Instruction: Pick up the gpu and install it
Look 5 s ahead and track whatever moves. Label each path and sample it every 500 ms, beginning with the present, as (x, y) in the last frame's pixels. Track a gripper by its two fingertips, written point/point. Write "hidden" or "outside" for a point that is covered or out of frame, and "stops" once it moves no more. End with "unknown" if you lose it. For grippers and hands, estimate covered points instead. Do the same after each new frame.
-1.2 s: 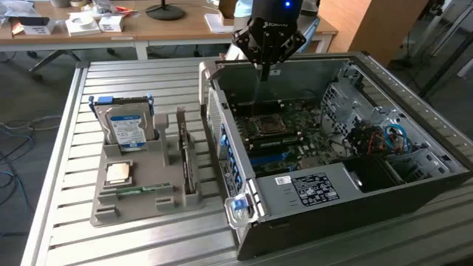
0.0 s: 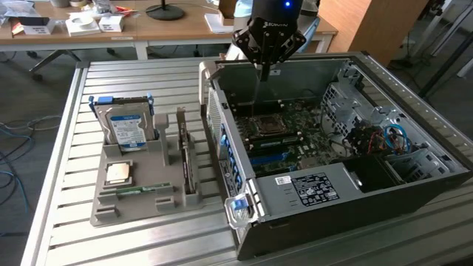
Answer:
gripper: (262, 78)/(262, 78) (260, 78)/(259, 78) (254, 78)/(253, 78) (245, 79)/(245, 79) (234, 80)/(234, 80) (225, 81)/(225, 81) (218, 82)/(217, 82) (209, 84)/(209, 84) (202, 85)/(201, 85) (195, 85)/(194, 85) (188, 86)/(188, 86)

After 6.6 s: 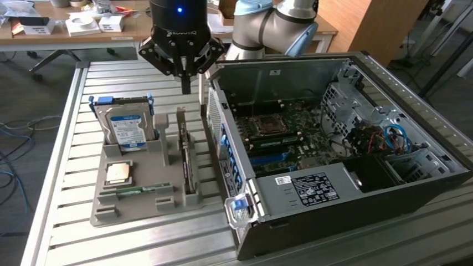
gripper: (187, 91)/(187, 92) (187, 96)/(187, 96) (188, 100)/(187, 100) (188, 104)/(187, 104) (187, 107)/(187, 107) (187, 108)/(187, 108) (187, 108)/(187, 108) (187, 108)/(187, 108) (192, 108)/(182, 108) (196, 107)/(177, 108) (200, 106)/(174, 108)

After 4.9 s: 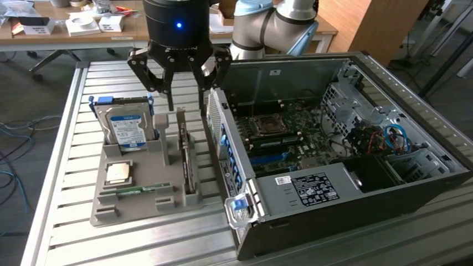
gripper: (200, 106)/(174, 108) (200, 108)/(174, 110) (200, 112)/(174, 114) (200, 116)/(175, 118) (200, 119)/(175, 121) (200, 123)/(176, 125) (200, 126)/(176, 128) (201, 130)/(177, 132) (201, 134)/(177, 137) (201, 139)/(178, 141) (201, 142)/(178, 144)

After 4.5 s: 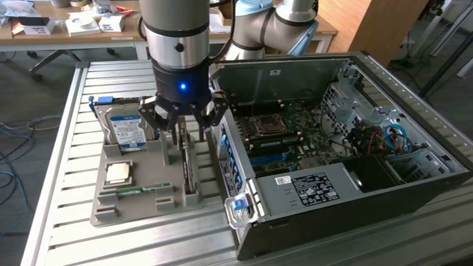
gripper: (201, 139)/(178, 141) (201, 142)/(178, 144) (201, 142)/(178, 145) (200, 143)/(177, 145) (200, 146)/(177, 148) (200, 149)/(177, 151) (200, 151)/(178, 154) (200, 154)/(178, 157) (200, 156)/(178, 159) stops

